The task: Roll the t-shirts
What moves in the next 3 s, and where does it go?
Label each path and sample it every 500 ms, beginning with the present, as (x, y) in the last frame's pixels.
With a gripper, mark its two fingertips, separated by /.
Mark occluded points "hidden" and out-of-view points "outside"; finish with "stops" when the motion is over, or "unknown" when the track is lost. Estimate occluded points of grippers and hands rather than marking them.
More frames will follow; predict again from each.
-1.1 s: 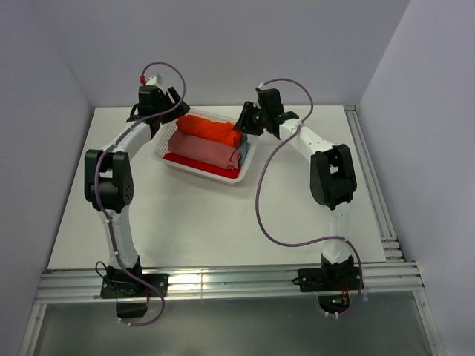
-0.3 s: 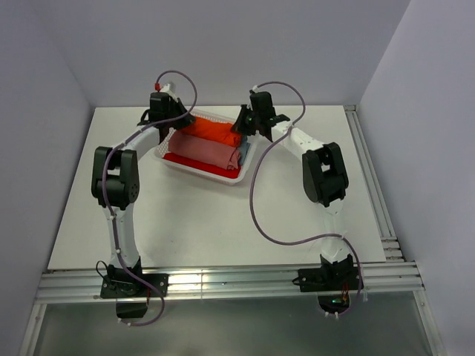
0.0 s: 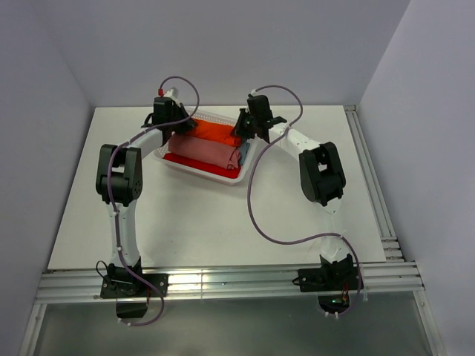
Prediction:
robot's left gripper: (197, 125)/(197, 125) (198, 120)/(200, 119) (203, 119)/(204, 118) (205, 126)/(206, 125) (184, 120)/(192, 117) (180, 156)/(195, 152) (170, 184)/(188, 181)
robot's right gripper: (231, 135)/(231, 135) (227, 131)/(227, 131) (211, 129)/(211, 129) (212, 132)/(212, 132) (224, 128)/(227, 129) (254, 147)/(261, 149) (272, 174)/(292, 177)

